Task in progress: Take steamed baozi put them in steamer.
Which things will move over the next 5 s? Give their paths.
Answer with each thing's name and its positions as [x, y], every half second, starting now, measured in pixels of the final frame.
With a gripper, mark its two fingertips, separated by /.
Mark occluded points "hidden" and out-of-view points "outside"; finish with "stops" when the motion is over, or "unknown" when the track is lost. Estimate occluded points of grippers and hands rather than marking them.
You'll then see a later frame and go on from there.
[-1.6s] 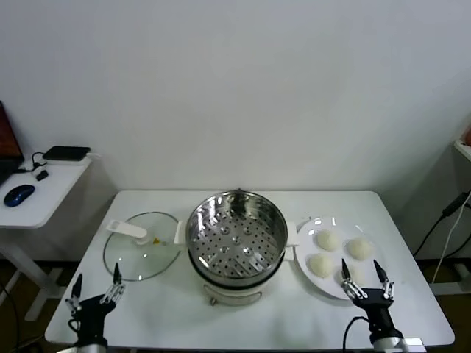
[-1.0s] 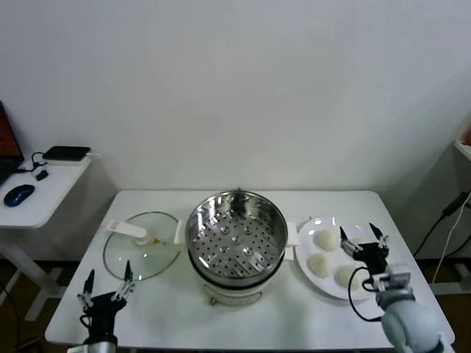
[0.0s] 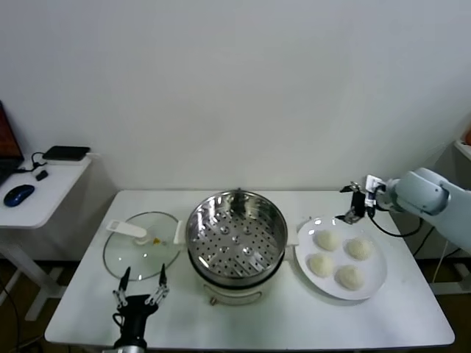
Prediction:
white baozi: [327, 240] [327, 240] [326, 239] [325, 239] [325, 237] [324, 233] [319, 216] [314, 199] [283, 198] [245, 200] [235, 210]
robot's left gripper: [130, 263]/[164, 260] [131, 262]/[164, 259] [124, 265]/[158, 262] [123, 268]/[156, 265] [123, 267]/[156, 264] [121, 268]/[154, 265] [118, 267]/[152, 264] stops
robot's right gripper: [341, 201]/[338, 226] [347, 219]/[349, 244] [333, 222]/[335, 244] [328, 223]/[330, 245] [328, 225]/[329, 244] [328, 225]/[330, 242] [330, 218]/[333, 234] [310, 185]/[318, 202] [252, 183]/[269, 197] [226, 193]/[247, 198] [227, 208]/[247, 210]

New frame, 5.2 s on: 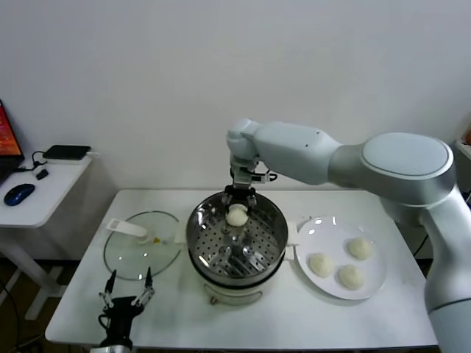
white baozi: [321, 265] [321, 265] [321, 265] [321, 265] [321, 265] [321, 265] [320, 264] [319, 262] [311, 237] [276, 213] [228, 217]
robot's right gripper: [227, 211]/[247, 214] [224, 203]/[252, 207] [269, 184]/[295, 201] [314, 215]/[328, 240] [326, 237]/[336, 263] [326, 246]/[335, 271] [321, 248]/[329, 272] [321, 251]/[327, 267] [320, 221]/[327, 237] [268, 196]/[272, 213] [220, 210]/[224, 227]

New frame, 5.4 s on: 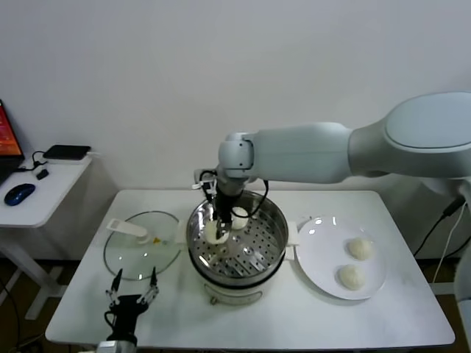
white baozi: [351, 277] [351, 277] [351, 277] [351, 277] [351, 277] [351, 277] [351, 277] [350, 277] [350, 257] [321, 251] [285, 251]
robot's right gripper: [217, 221]/[220, 238] [216, 221]/[219, 241] [229, 209]/[236, 235] [313, 206]/[326, 232] [351, 238]/[363, 265] [355, 257]/[366, 284] [353, 260]/[363, 287] [352, 263]/[360, 283] [352, 248]/[360, 265] [314, 194]/[330, 210] [264, 210]/[280, 217]

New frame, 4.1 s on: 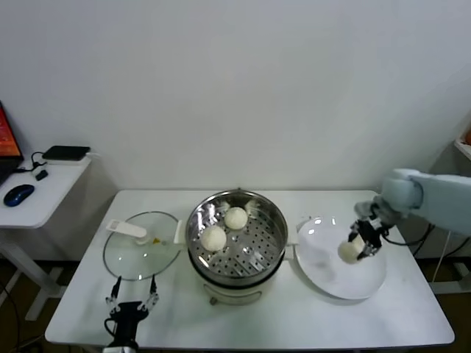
white baozi: [350, 252] [314, 251] [278, 251] [241, 251] [236, 257] stops
robot's right gripper: [349, 237]/[358, 254] [301, 192]/[319, 207] [257, 216]/[273, 222] [234, 241]/[250, 245] [222, 246]/[246, 251] [242, 218]/[271, 229] [321, 199]/[341, 222] [359, 220]/[371, 245] [364, 228]/[373, 252] [365, 231]/[373, 255] [361, 236]/[367, 253]

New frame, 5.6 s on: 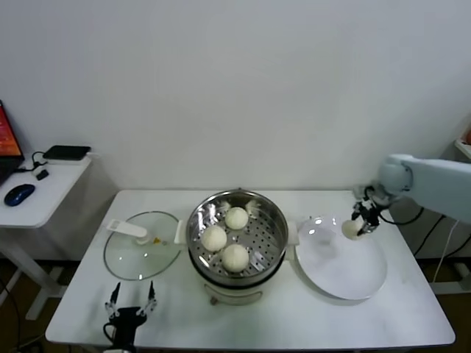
white baozi: [352, 229] [311, 205] [274, 222] [264, 229] [255, 234] stops
robot's right gripper: [355, 220]/[360, 234] [316, 194]/[322, 211] [279, 208]/[285, 228] [262, 219]/[268, 238] [257, 216]/[264, 240] [274, 183]/[278, 210] [308, 152]/[292, 177] [373, 162]/[348, 182] [369, 173]/[345, 193] [307, 194]/[284, 213] [342, 227]/[314, 237]

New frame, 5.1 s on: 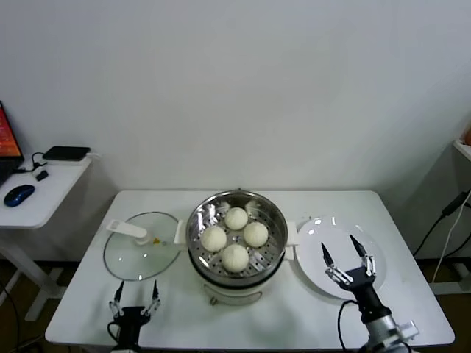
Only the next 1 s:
robot's right gripper: [346, 233]/[318, 241] [357, 248]/[327, 253] [358, 253]/[328, 257]

